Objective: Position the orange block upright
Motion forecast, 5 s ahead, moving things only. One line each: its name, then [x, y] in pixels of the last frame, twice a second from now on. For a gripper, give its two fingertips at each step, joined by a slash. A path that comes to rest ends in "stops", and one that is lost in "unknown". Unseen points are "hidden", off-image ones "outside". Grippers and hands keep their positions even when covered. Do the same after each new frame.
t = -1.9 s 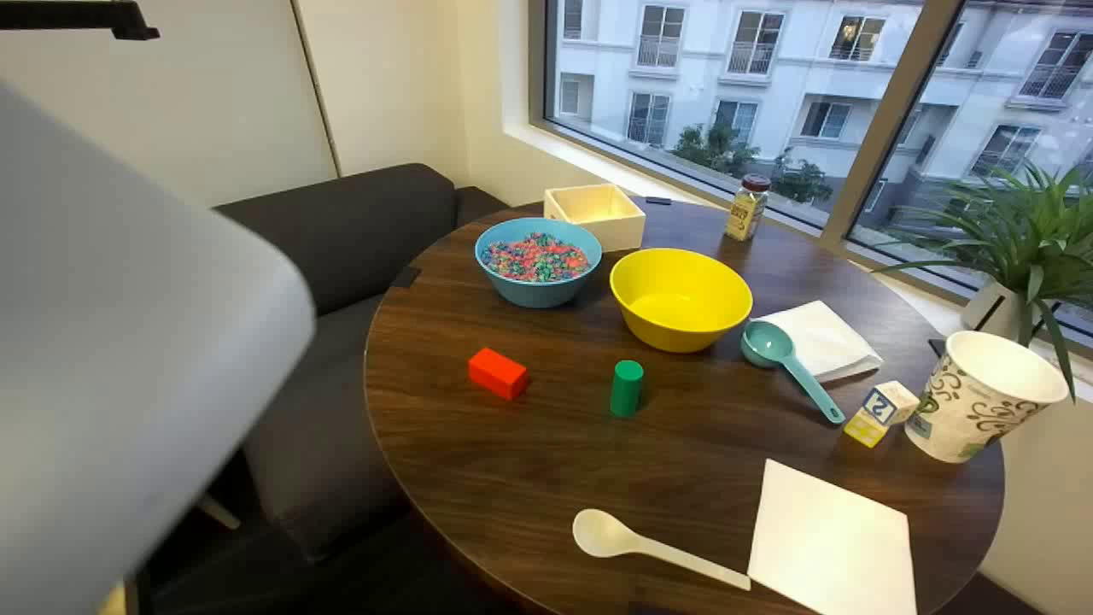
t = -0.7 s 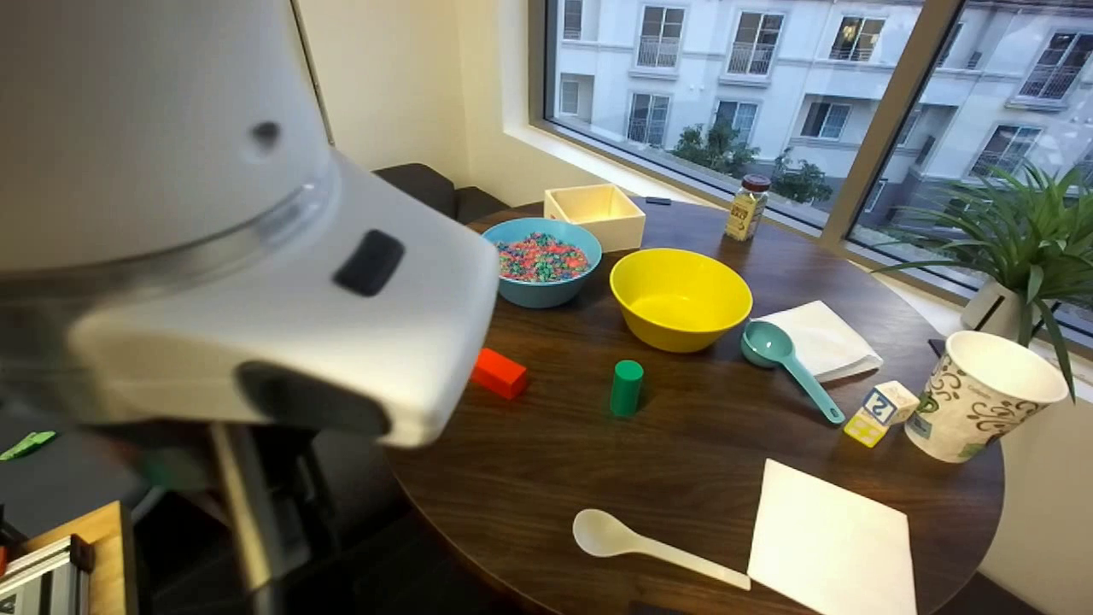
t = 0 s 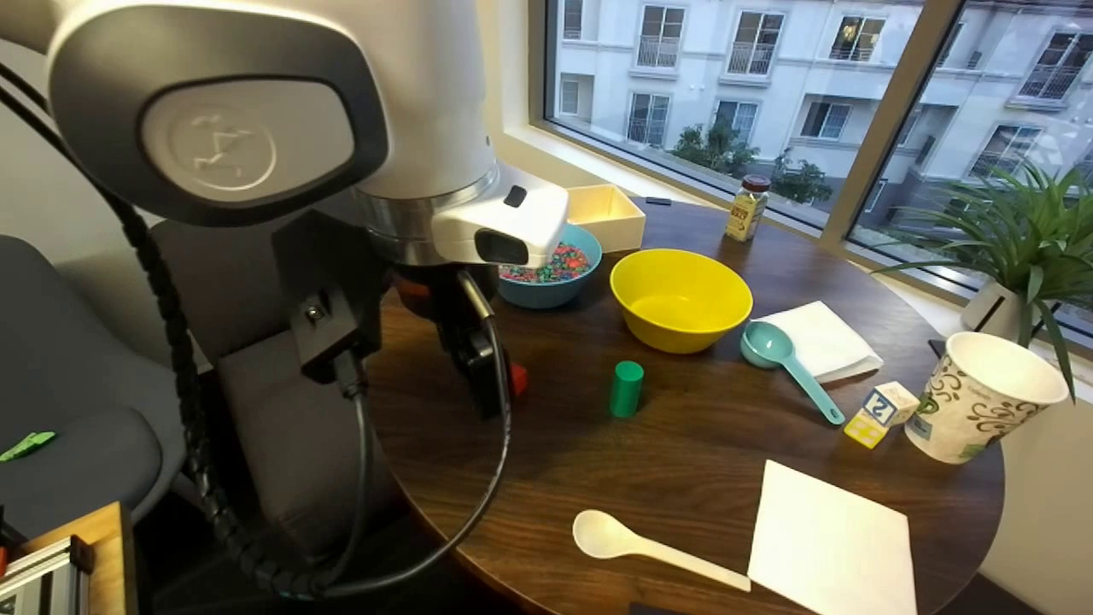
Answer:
gripper: [491, 415]/[454, 352] [499, 408]/[462, 346] [487, 435]/[478, 361] [491, 431]/[504, 359] [488, 417]/[509, 351] [493, 413]/[513, 361] [502, 400]/[512, 378] [495, 416]/[519, 365] [480, 423]/[507, 377] [494, 410]/[506, 389] [504, 405]/[514, 384]

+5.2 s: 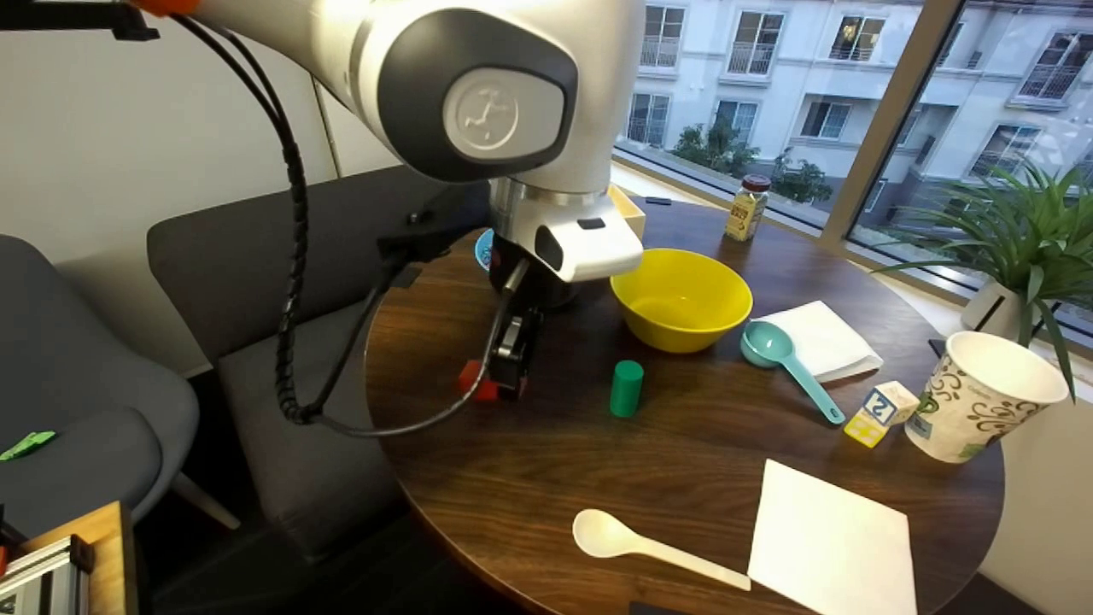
orange rectangular block: [488, 383] [513, 376] [537, 370] [549, 367] [554, 365] [558, 364] [556, 366] [546, 366] [536, 366] stops
gripper: [510, 400]/[518, 380] [541, 390]/[544, 373] [557, 374]/[560, 356] [568, 372]/[572, 354] [568, 370]/[575, 351] [571, 367]/[578, 348] [568, 370]/[575, 351] [563, 373]/[574, 343] [568, 365]/[585, 313] [593, 348]/[599, 292] [574, 339]/[578, 280]

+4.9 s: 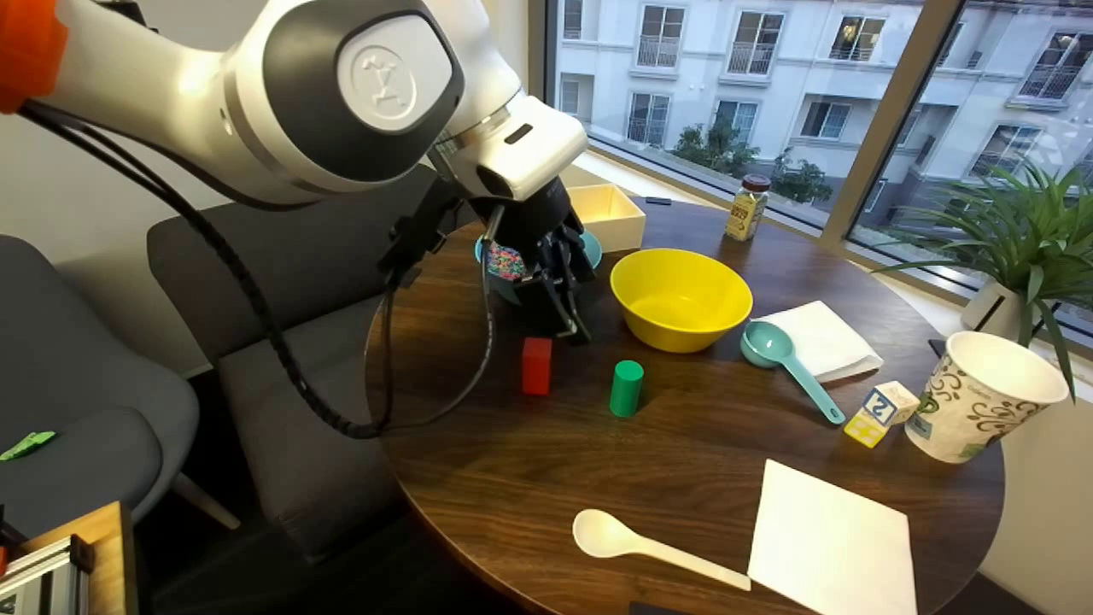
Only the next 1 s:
gripper: [583, 341]/[587, 282] [557, 341]/[565, 282] [549, 341]/[559, 282]

